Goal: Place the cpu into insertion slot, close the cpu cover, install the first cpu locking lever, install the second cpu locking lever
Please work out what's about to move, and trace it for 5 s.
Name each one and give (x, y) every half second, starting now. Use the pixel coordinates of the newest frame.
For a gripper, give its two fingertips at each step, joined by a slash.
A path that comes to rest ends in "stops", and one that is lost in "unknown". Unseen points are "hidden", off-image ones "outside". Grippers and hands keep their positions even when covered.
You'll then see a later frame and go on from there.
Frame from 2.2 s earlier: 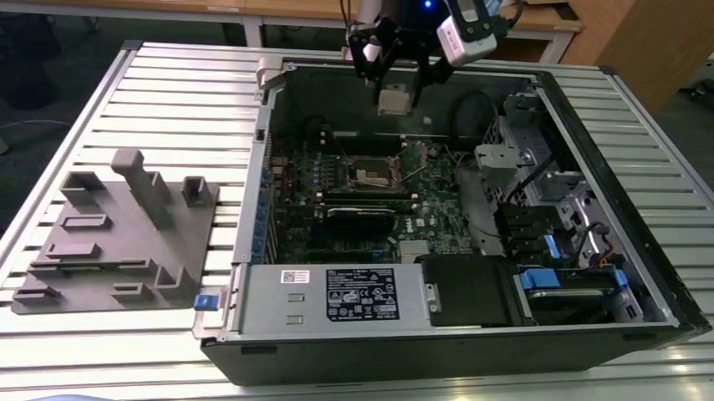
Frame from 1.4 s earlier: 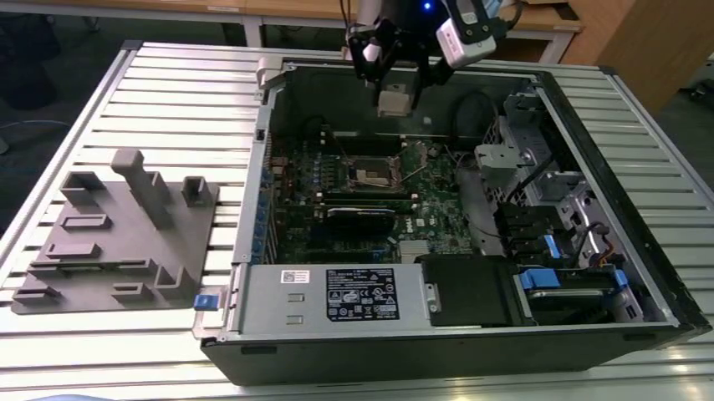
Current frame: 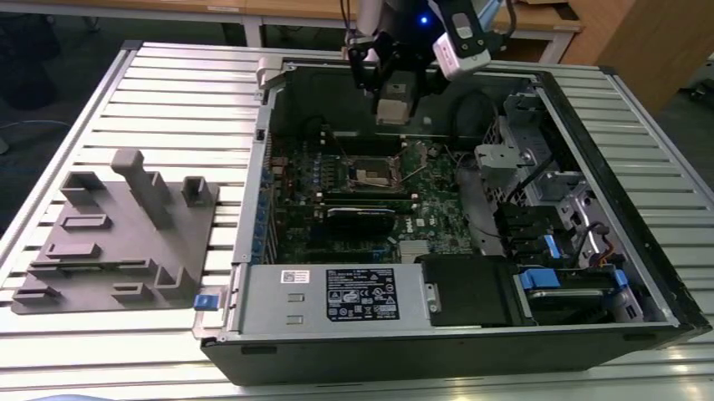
silver cpu chip: (393, 111) (392, 114) (391, 116) (391, 119) (391, 122) (390, 124) (390, 126) (390, 129) (389, 132) (388, 135) (387, 138)
gripper: (409, 111)/(377, 109) (408, 115)/(376, 113) (408, 115)/(376, 114) (408, 116)/(376, 114) (407, 120)/(375, 118) (406, 124)/(375, 122) (405, 128)/(374, 126) (404, 130)/(374, 128) (404, 130)/(374, 129) (404, 134)/(373, 132) (403, 138)/(373, 136)

